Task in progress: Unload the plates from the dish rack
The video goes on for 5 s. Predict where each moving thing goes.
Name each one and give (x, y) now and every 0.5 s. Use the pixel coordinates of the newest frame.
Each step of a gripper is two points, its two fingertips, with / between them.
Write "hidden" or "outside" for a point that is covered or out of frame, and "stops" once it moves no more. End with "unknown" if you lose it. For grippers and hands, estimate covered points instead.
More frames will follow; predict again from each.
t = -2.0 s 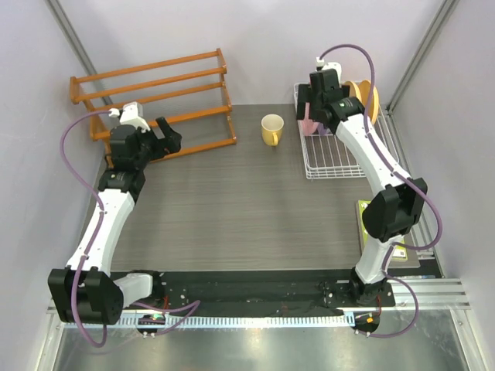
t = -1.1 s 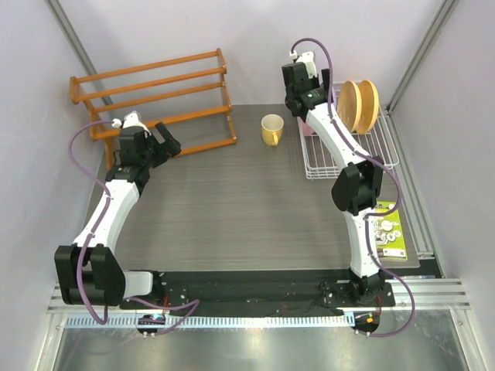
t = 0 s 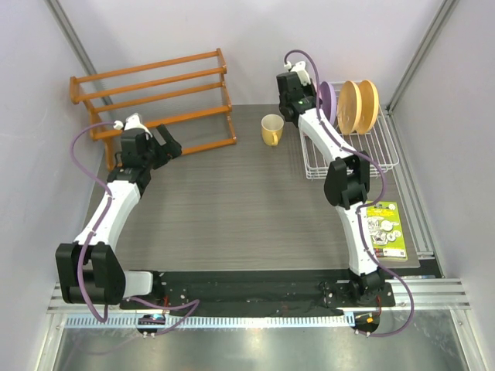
pink plate: (312, 109) (312, 107) (315, 92) (302, 81) (267, 122) (250, 158) (240, 164) (232, 175) (222, 188) (217, 195) (217, 195)
robot's left gripper: (157, 157)/(179, 145) (157, 158)/(180, 146) (159, 160)/(181, 148) (169, 158)/(190, 147) (190, 158)/(210, 151) (205, 169)/(224, 165) (213, 168)/(214, 167) (202, 178)/(203, 178) (192, 196)/(192, 196) (177, 200)/(197, 194) (175, 197)/(196, 190)
robot's right gripper: (319, 102)/(320, 102) (321, 100)/(321, 100) (322, 89)/(323, 89) (325, 72)/(325, 72) (298, 119)/(299, 119) (280, 153)/(280, 153) (270, 160)/(271, 160) (272, 154)/(291, 155) (309, 129)/(331, 131) (328, 111)/(346, 111) (335, 106)/(339, 105)

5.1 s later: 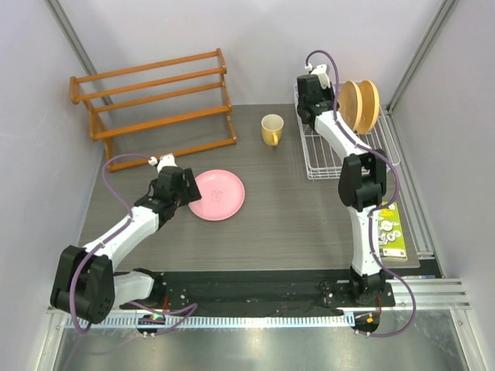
purple plate: (326, 108) (330, 107) (331, 103) hidden (289, 120) (258, 158) (244, 168) (230, 177) (218, 184) (218, 188) (219, 191)
robot's left gripper: (175, 197)/(196, 190) (176, 197)/(197, 190) (176, 193)/(200, 185) (182, 185)/(207, 178) (196, 170)/(220, 165) (211, 169)/(233, 167) (224, 167)/(225, 167) (207, 179)/(207, 179) (190, 187)/(191, 187) (184, 196)/(203, 191) (184, 188)/(208, 182)
robot's right gripper: (336, 105)/(338, 105) (340, 102)/(340, 102) (347, 96)/(347, 96) (351, 84)/(351, 84) (312, 132)/(313, 132) (288, 160)/(288, 160) (279, 164)/(285, 165) (279, 158)/(296, 160) (281, 158)/(298, 160) (291, 157)/(309, 159) (332, 114)/(352, 117)

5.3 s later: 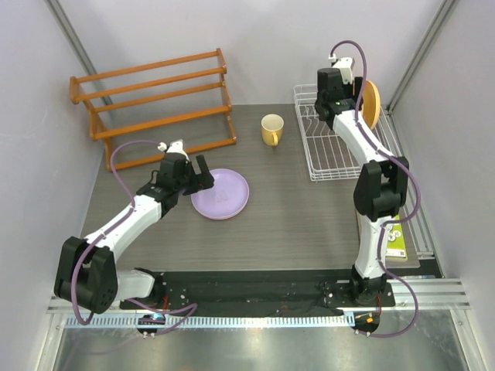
orange plate: (351, 107) (351, 107) (351, 107) (353, 98) (334, 82) (298, 114) (269, 156) (258, 163) (240, 170) (222, 179) (226, 187)
robot's left gripper: (188, 184)/(212, 178) (192, 184)/(215, 179) (193, 183)/(216, 177) (193, 183)/(216, 177) (193, 180)/(216, 174) (204, 173)/(227, 169) (216, 168)/(239, 167) (234, 169)/(234, 169) (215, 176)/(215, 175) (196, 184)/(196, 183) (203, 192)/(204, 192)
robot's right gripper: (344, 101)/(362, 101) (353, 102)/(367, 101) (363, 103)/(364, 103) (362, 97)/(362, 97) (366, 87)/(366, 87) (327, 110)/(327, 110) (298, 162)/(299, 162) (288, 165)/(288, 165) (290, 159)/(303, 162) (297, 160)/(312, 162) (298, 161)/(313, 163)

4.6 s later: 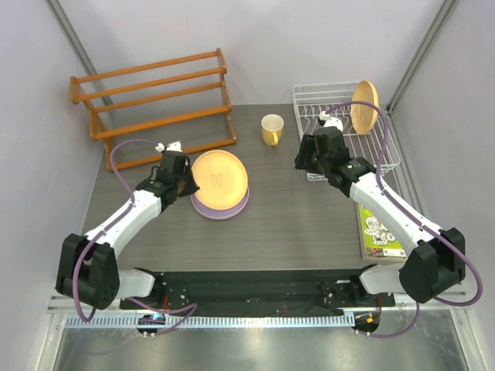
orange plate: (220, 180) (227, 188) (227, 193) stops
orange plate: (365, 107) (365, 107) (365, 107) hidden (365, 106) (367, 94) (367, 83) (333, 83) (288, 123) (275, 127) (272, 131)
robot's left gripper: (196, 186)/(196, 185) (203, 194)/(205, 193) (190, 201)/(213, 193) (198, 174)/(221, 171) (210, 165)/(232, 166) (210, 166)/(231, 168) (210, 166)/(231, 168) (222, 155)/(241, 157) (242, 144)/(255, 143) (246, 145)/(253, 144) (248, 144)/(249, 144)
robot's right gripper: (297, 160)/(312, 162) (298, 161)/(313, 163) (312, 157)/(328, 159) (365, 105)/(386, 111) (377, 105)/(385, 105) (373, 93)/(375, 93) (373, 88)/(375, 88) (353, 99)/(356, 100) (307, 135)/(309, 135) (296, 139)/(298, 140) (294, 143)/(296, 144)

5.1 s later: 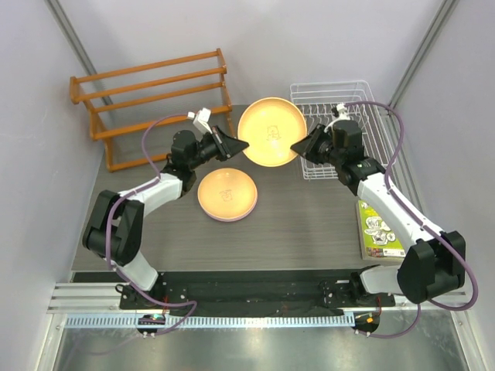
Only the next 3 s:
pink plate: (227, 197) (227, 197) (227, 197) (227, 197) (227, 197) (221, 201) (218, 202)
purple plate: (227, 196) (227, 196) (227, 196) (227, 196) (227, 196) (221, 199) (218, 201)
orange plate: (227, 193) (227, 193) (227, 193) (227, 193) (227, 193) (221, 197) (218, 199)
orange plate: (272, 132) (262, 144) (241, 162) (229, 188) (227, 191) (221, 194) (218, 198)
robot's left gripper: (247, 143)/(247, 143) (237, 152)/(237, 152) (214, 170)/(215, 170) (203, 197)/(203, 197) (202, 197)/(202, 197) (192, 199)/(215, 191) (187, 182)/(212, 175)
robot's right gripper: (294, 147)/(296, 148) (288, 145)/(301, 151) (292, 148)/(307, 154) (293, 150)/(308, 156) (292, 152)/(307, 158) (295, 153)/(311, 158) (310, 152)/(329, 157)

